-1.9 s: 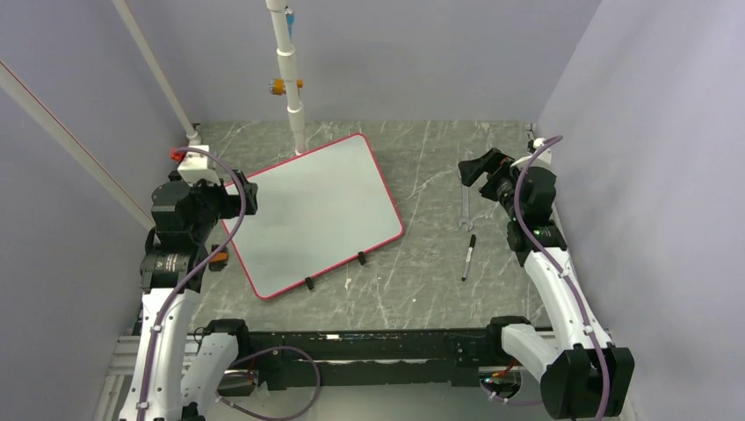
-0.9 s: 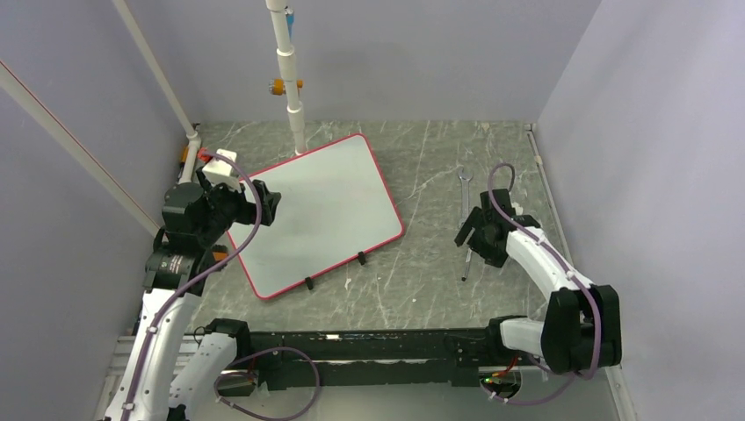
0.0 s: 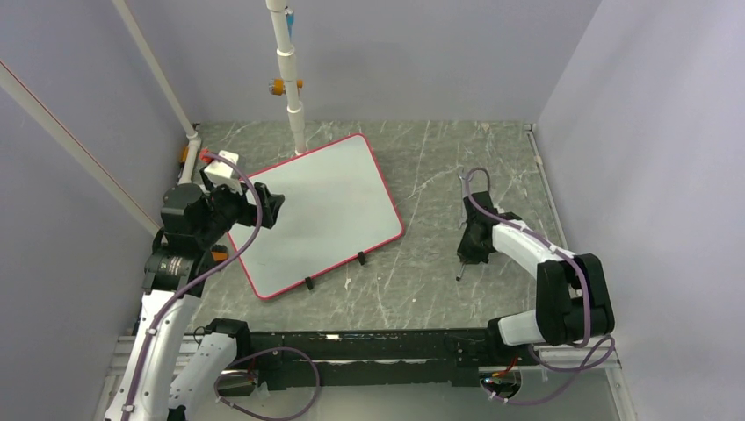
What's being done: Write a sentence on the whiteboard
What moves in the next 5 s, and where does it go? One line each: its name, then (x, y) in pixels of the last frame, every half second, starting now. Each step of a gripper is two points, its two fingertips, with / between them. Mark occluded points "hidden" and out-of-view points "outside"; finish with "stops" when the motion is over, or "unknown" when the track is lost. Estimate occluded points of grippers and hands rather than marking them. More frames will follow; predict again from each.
white marker pen: (466, 258) (426, 218) (380, 231) (354, 230) (350, 230) (346, 230) (344, 230) (351, 224) (358, 209) (362, 197) (370, 195)
black marker cap: hidden (424, 194) (368, 211) (333, 218) hidden hidden hidden (329, 213) (329, 204) (332, 196) (341, 193)
robot's left gripper: (248, 185)/(283, 195) (284, 188)/(307, 207) (316, 201)/(325, 214) (326, 209)/(332, 217) (327, 212)/(333, 218) (330, 214)/(334, 219) (332, 217)/(333, 218) (331, 215)/(331, 215) (329, 204)/(329, 205) (330, 194)/(330, 195) (344, 193)/(344, 193)
robot's right gripper: (465, 260)/(465, 261) (427, 220)/(428, 220) (383, 233)/(383, 233) (361, 238)/(361, 237) (361, 230)/(362, 229) (356, 230)/(357, 229) (352, 228)/(352, 227) (350, 233)/(371, 207) (376, 193)/(391, 181) (373, 196)/(373, 188) (373, 196)/(372, 191)

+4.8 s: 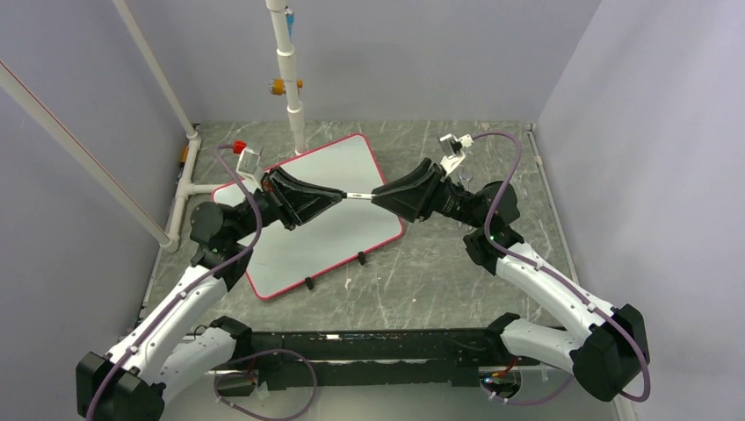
robot's right gripper: (373, 197)/(372, 190) (371, 195)/(370, 191) (368, 197)/(368, 194) (365, 196)/(365, 193) (364, 200)/(363, 197) (363, 199)/(362, 196) (361, 199)/(361, 197) (360, 198)/(359, 196) (359, 197)/(359, 196) (360, 202)/(359, 200) (374, 207)/(374, 204)

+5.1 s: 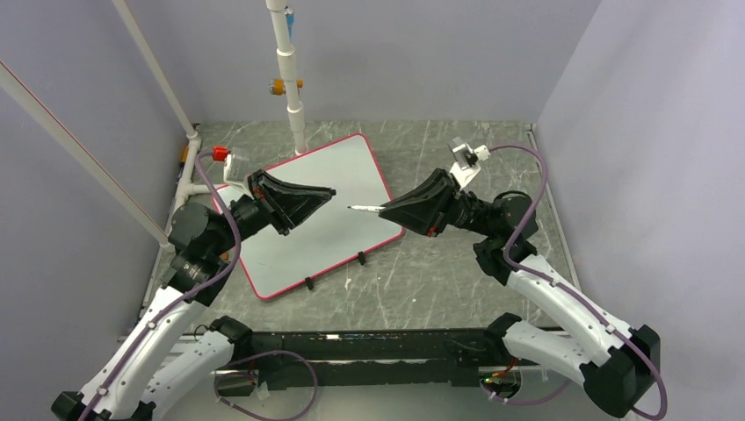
white marker pen: (377, 209) (401, 189) (437, 169) (439, 173) (439, 174) (440, 173) (448, 164) (449, 163) (446, 168) (445, 175) (449, 181)
black marker cap: (329, 192) (365, 195) (425, 229) hidden hidden hidden (424, 264) stops
robot's left gripper: (328, 190)/(329, 191) (363, 193)/(364, 193) (426, 227)/(427, 227) (440, 250)/(441, 250) (435, 252)/(442, 255) (432, 249)/(448, 257) (417, 211)/(437, 226) (300, 167)/(329, 179) (260, 168)/(288, 171) (265, 172)/(289, 175) (273, 176)/(294, 179)
robot's right gripper: (380, 210)/(379, 207) (404, 191)/(404, 188) (435, 168)/(437, 167) (435, 172)/(438, 171) (434, 174)/(436, 172) (435, 173)/(437, 172) (446, 163)/(449, 162) (447, 163)/(449, 162) (443, 169)/(445, 168) (443, 172)/(445, 171) (447, 181)/(450, 180)

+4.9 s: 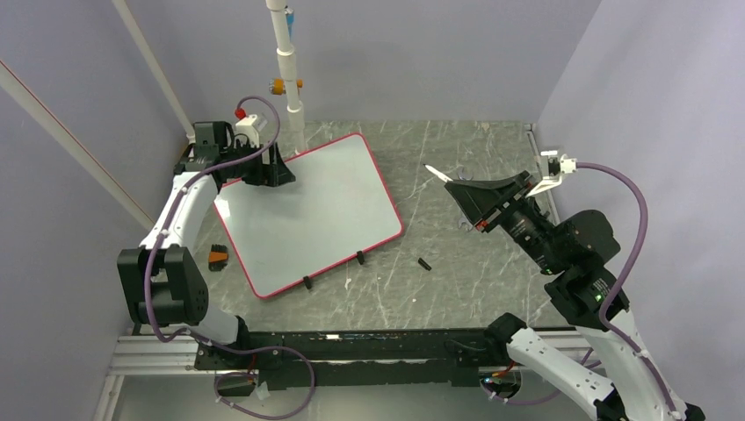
red-framed whiteboard: (310, 213) (309, 214) (309, 214) (309, 214) (312, 221) (325, 236) (339, 246) (346, 243) (355, 241) stops
robot's left gripper: (272, 174)/(294, 177) (283, 187)/(304, 191) (269, 150)/(294, 158) (265, 159)/(289, 162) (263, 171)/(287, 174) (280, 193)/(302, 197) (316, 202)/(334, 207) (352, 181)/(367, 188) (390, 170)/(401, 176) (363, 147)/(383, 160) (286, 178)/(307, 183)

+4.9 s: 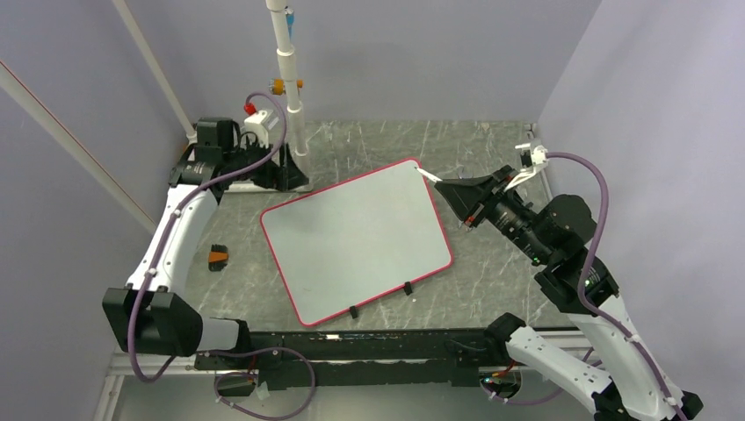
white marker pen: (439, 181) (414, 185) (395, 189) (388, 194) (387, 194) (387, 195) (388, 195) (386, 199) (371, 214) (345, 233) (332, 240)
robot's left gripper: (287, 173)/(308, 180) (293, 182)/(308, 186) (297, 187)/(308, 190) (304, 193)/(312, 195) (312, 197)/(318, 199) (317, 202)/(318, 203) (320, 204)/(321, 205) (323, 206)/(324, 208) (324, 209)/(325, 211) stops
robot's right gripper: (436, 181)/(439, 180) (414, 184)/(416, 182) (390, 194)/(393, 192) (384, 196)/(386, 194) (384, 196)/(386, 194) (385, 196)/(387, 194) (385, 197)/(387, 195) (387, 200)/(389, 198) (365, 215)/(367, 213) (337, 239)/(339, 236) (330, 239)/(331, 236)

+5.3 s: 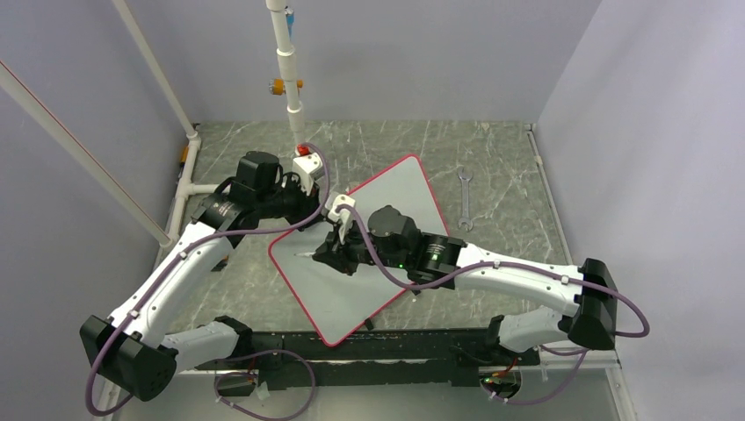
robot's right gripper: (314, 255)/(315, 252) (306, 249)/(308, 245) (305, 247)/(307, 244) (307, 253)/(309, 250) (315, 271)/(317, 268) (310, 266)/(312, 263) (304, 248)/(306, 245) (303, 248)/(305, 245) (303, 248)/(305, 245) (304, 248)/(307, 244) (312, 248)/(314, 245)

